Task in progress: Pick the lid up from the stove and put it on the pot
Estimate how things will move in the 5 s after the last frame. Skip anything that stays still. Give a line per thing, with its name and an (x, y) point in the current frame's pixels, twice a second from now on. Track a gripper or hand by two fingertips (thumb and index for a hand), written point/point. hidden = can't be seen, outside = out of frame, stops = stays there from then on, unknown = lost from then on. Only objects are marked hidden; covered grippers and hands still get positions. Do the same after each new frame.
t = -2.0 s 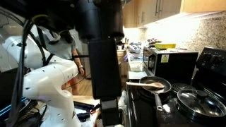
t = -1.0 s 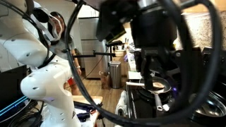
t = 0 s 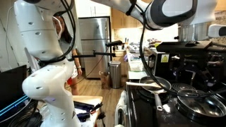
black two-finger gripper: (178, 83)/(208, 94) (181, 83)/(207, 93) (185, 85)/(210, 93) (189, 87)/(212, 93) (192, 89)/(212, 94) (194, 90)/(212, 94) (195, 91)/(212, 94) (196, 91)/(211, 94) stops
hand on the right: (78, 75)/(79, 78) (76, 75)/(78, 78) (77, 75)/(78, 78) (77, 75)/(78, 78) (77, 74)/(78, 77) (76, 74)/(78, 76) (76, 73)/(77, 76) (75, 73)/(77, 76) (75, 73)/(76, 75) (73, 74)/(75, 76) (73, 74)/(74, 77)

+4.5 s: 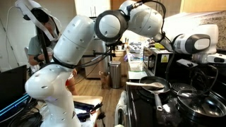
black two-finger gripper: (196, 91)/(211, 93) (197, 91)/(210, 94) (199, 91)/(209, 94) (199, 91)/(207, 95) (198, 91)/(202, 96) (198, 91)/(201, 96) (199, 91)/(201, 96) (199, 91)/(203, 96) (198, 93)/(205, 98) stops
hand on the left: (47, 54)/(50, 56) (45, 53)/(49, 56) (43, 53)/(47, 56) (40, 54)/(45, 56) (33, 56)/(39, 58) (34, 56)/(39, 58) (48, 50)/(52, 52) (37, 49)/(43, 52) (37, 51)/(43, 52) (39, 52)/(44, 54) (44, 52)/(47, 54)

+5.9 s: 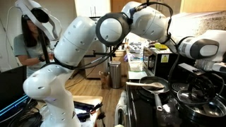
glass lid with black knob: (202, 103) (202, 103) (202, 103) (202, 103) (202, 102) (202, 101) (202, 101) (209, 103) (220, 103) (222, 100) (225, 95)
black two-finger gripper: (193, 97)/(208, 101) (195, 96)/(209, 100) (195, 96)/(210, 100) (197, 96)/(207, 99) (198, 96)/(206, 98) (198, 95)/(206, 97) (198, 95)/(206, 97) (205, 96)/(214, 98) (217, 94)/(225, 96) (220, 92)/(225, 94) outside
hand on the left: (50, 54)/(54, 56) (50, 54)/(54, 56) (50, 53)/(55, 55) (51, 52)/(56, 54) (50, 52)/(54, 54) (46, 53)/(50, 55) (38, 51)/(43, 53) (31, 49)/(37, 51) (29, 47)/(35, 49) (26, 45)/(32, 47) (19, 45)/(25, 47)

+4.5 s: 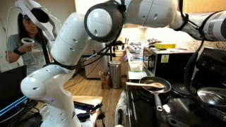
glass lid with black knob: (222, 101) (225, 95) (225, 97) hidden hidden hidden hidden hidden hidden hidden hidden
hand on the left: (27, 45)/(33, 47) (19, 44)/(25, 46) (8, 49)/(14, 52) (5, 53)/(11, 55) (3, 56)/(9, 59) (2, 58)/(8, 61) (3, 59)/(9, 62) (3, 60)/(9, 63) (3, 61)/(9, 63) (7, 61)/(13, 64) (12, 61)/(18, 63)

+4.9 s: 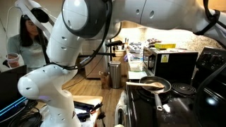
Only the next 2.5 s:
hand on the left: (12, 61)/(18, 64) (12, 57)/(18, 60) (12, 53)/(18, 56) (11, 50)/(17, 53) (12, 51)/(18, 53) (13, 51)/(19, 53)

